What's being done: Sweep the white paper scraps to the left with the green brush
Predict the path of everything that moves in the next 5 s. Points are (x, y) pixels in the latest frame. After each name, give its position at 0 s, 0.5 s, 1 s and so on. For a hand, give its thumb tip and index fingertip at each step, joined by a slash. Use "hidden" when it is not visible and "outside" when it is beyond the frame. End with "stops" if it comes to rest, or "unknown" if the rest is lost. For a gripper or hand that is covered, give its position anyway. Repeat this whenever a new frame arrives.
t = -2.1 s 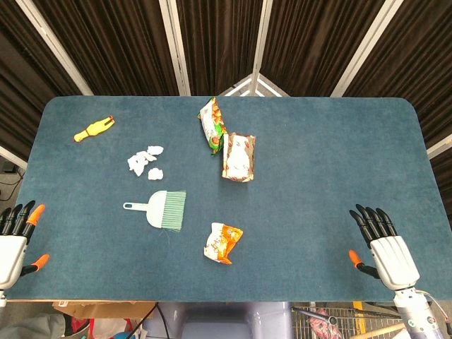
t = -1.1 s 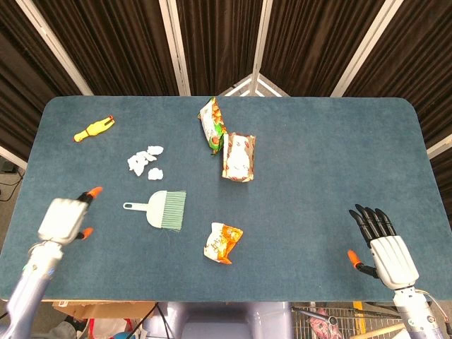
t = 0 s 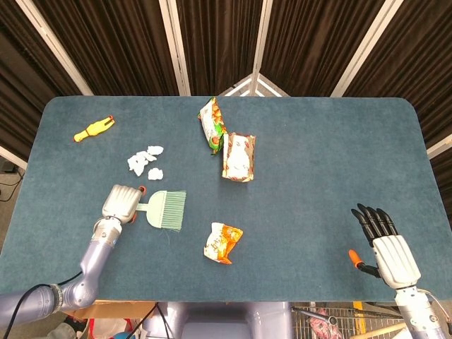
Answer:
green hand brush: (158, 210) (158, 210) (157, 210) (152, 210) (145, 195) (146, 173) (151, 158) (145, 158) (126, 159) (102, 152) (132, 144)
round white paper scrap: (155, 174) (155, 174) (155, 174) (155, 174) (155, 174) hidden (155, 174) (153, 173) (149, 172) (141, 166) (143, 164)
crumpled white paper scrap: (145, 157) (145, 157) (145, 157) (145, 157) (145, 157) (145, 157) (145, 157) hidden hidden (129, 152) (130, 155)
left robot hand: (133, 218)/(143, 189) (137, 215)/(144, 195) (138, 215)/(143, 200) (135, 212)/(138, 200) (128, 194)/(132, 179) (129, 172)/(132, 157) (138, 157)/(140, 143) (131, 158)/(132, 144) (110, 160)/(112, 146) (85, 151)/(87, 137) (117, 144)/(119, 130)

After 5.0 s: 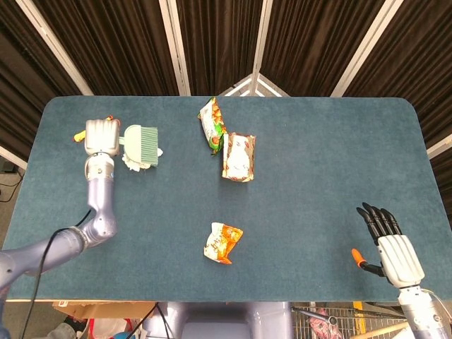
green hand brush: (132, 144) (133, 155) (88, 164) (72, 149) (122, 145) (153, 145) (156, 148) (123, 156) (98, 155) (125, 145) (129, 152)
small white paper scrap: (155, 152) (154, 152) (157, 150) (155, 151) (155, 151) hidden hidden hidden (135, 153) hidden hidden
round white paper scrap: (143, 164) hidden (131, 166) (129, 168) (129, 168) (129, 168) hidden (125, 168) (121, 168) (126, 168) (124, 169)
crumpled white paper scrap: (131, 162) hidden (117, 169) (107, 171) (112, 169) (112, 169) (112, 169) (112, 169) hidden (112, 169) (112, 169)
crumpled white paper scrap: (130, 155) hidden (113, 157) (102, 154) (100, 155) (100, 155) (100, 155) (100, 155) hidden hidden hidden
left robot hand: (117, 144)/(119, 130) (118, 156)/(119, 142) (70, 165)/(71, 150) (52, 153)/(50, 142) (103, 146)/(103, 135) (137, 146)/(137, 135) (141, 150)/(141, 138) (109, 157)/(108, 145) (83, 156)/(82, 144) (108, 147)/(107, 137) (113, 156)/(111, 145)

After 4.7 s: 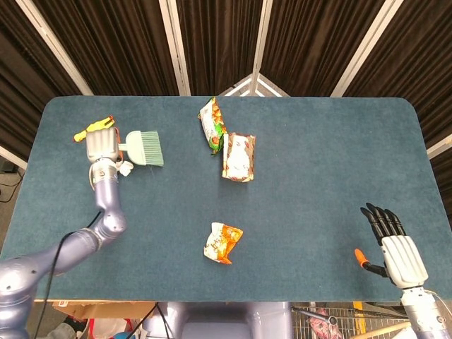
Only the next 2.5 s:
green hand brush: (136, 148) (124, 155) (75, 165) (82, 166) (124, 212) (137, 239)
crumpled white paper scrap: hidden hidden (100, 155) hidden (95, 145) (95, 145)
left robot hand: (120, 150)/(119, 140) (108, 159)/(107, 148) (53, 170)/(51, 160) (58, 171)/(58, 161) (101, 212)/(104, 201) (103, 244)/(110, 204)

